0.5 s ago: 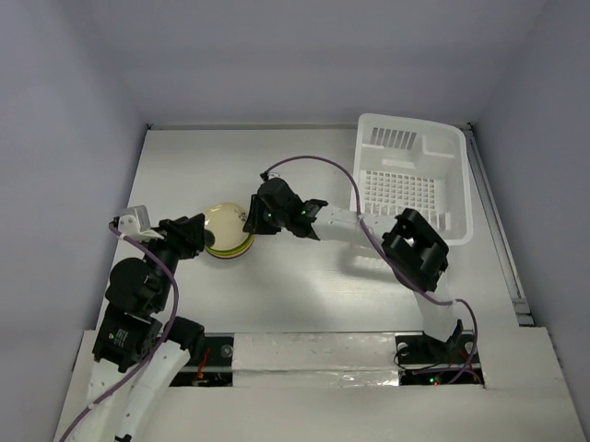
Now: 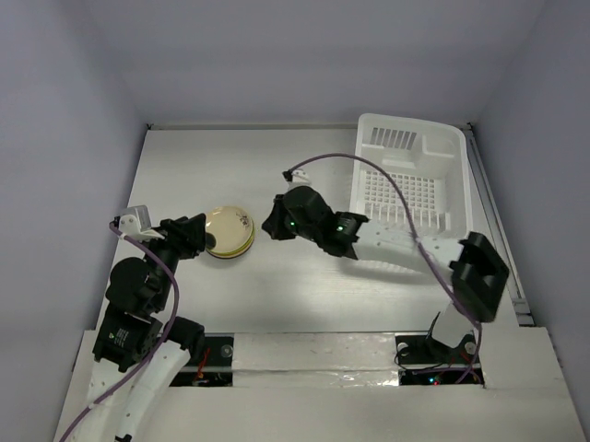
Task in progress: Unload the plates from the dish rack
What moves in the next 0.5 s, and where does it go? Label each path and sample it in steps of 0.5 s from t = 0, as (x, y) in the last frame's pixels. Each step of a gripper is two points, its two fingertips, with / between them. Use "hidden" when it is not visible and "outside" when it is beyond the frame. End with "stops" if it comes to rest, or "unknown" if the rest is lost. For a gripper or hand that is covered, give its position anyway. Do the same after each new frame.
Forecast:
right gripper: (263, 227)/(266, 223) (382, 209)/(403, 206)

